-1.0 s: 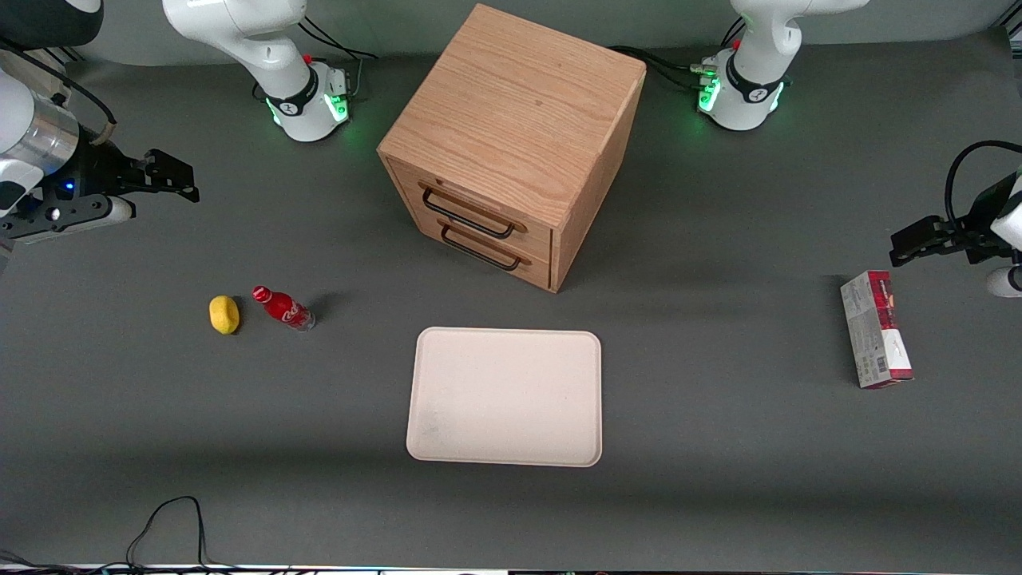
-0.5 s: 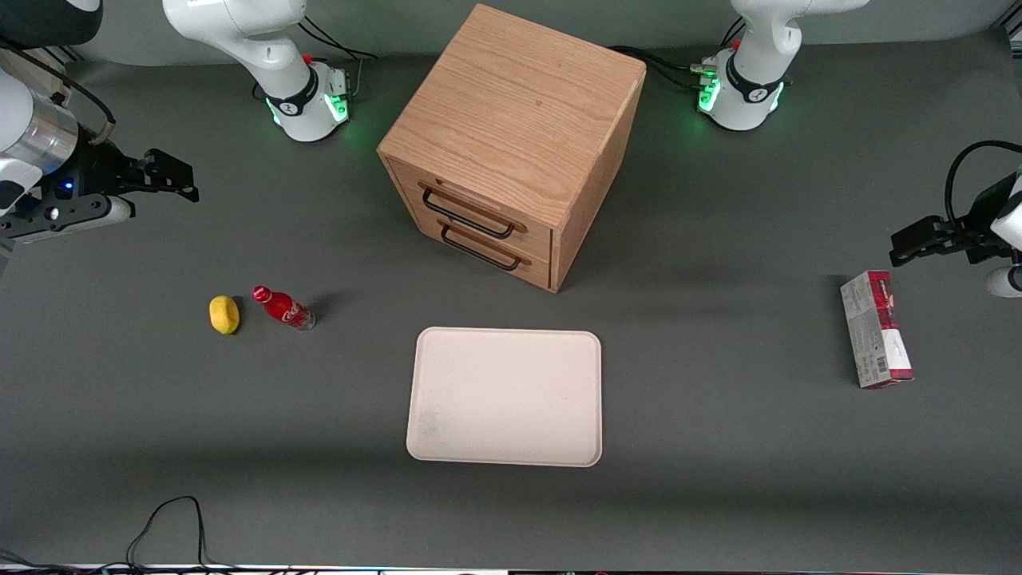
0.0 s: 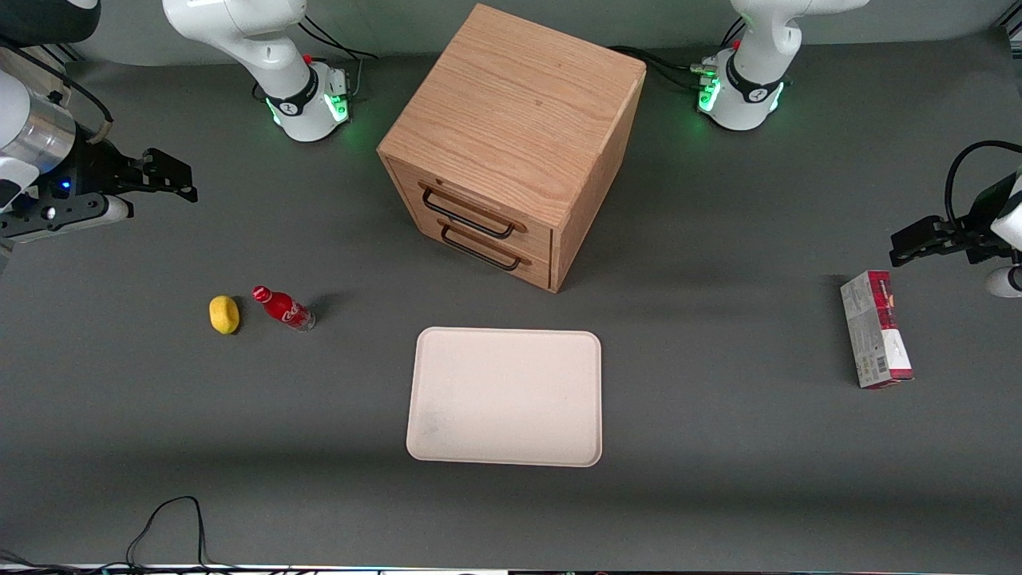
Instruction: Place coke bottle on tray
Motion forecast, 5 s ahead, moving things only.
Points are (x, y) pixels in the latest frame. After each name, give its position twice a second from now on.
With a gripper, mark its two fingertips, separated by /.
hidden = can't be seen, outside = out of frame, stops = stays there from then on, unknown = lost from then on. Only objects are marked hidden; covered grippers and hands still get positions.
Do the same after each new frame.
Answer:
red coke bottle: (286, 310) (286, 310) (286, 310) (286, 310) (286, 310) (286, 310) (286, 310) (286, 310) (286, 310) (282, 311) (303, 332)
gripper: (136, 211)/(194, 197) (142, 218)/(200, 205) (144, 251)/(204, 238) (146, 303)/(208, 291) (177, 308)/(234, 295) (218, 301)/(269, 290) (237, 297)/(283, 288) (241, 296)/(286, 287) (242, 296)/(278, 289) (254, 294)/(269, 292) (201, 286)/(219, 283)

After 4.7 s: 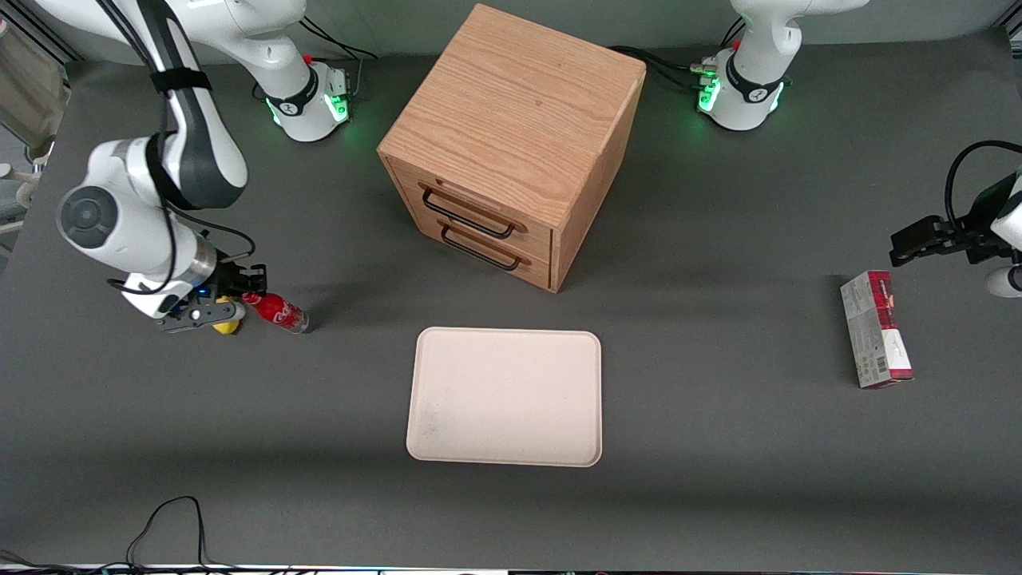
red coke bottle: (279, 311) (322, 348) (364, 384) (406, 420) (413, 429) (417, 427) (421, 424) stops
gripper: (246, 294)/(261, 291) (168, 271)/(188, 267) (200, 313)/(220, 309) (372, 398)/(390, 398) (388, 408)/(406, 409) (394, 406)/(410, 407) (396, 405)/(413, 405) (382, 401)/(428, 403) (324, 369)/(379, 367) (210, 319)/(269, 310) (178, 269)/(236, 260)

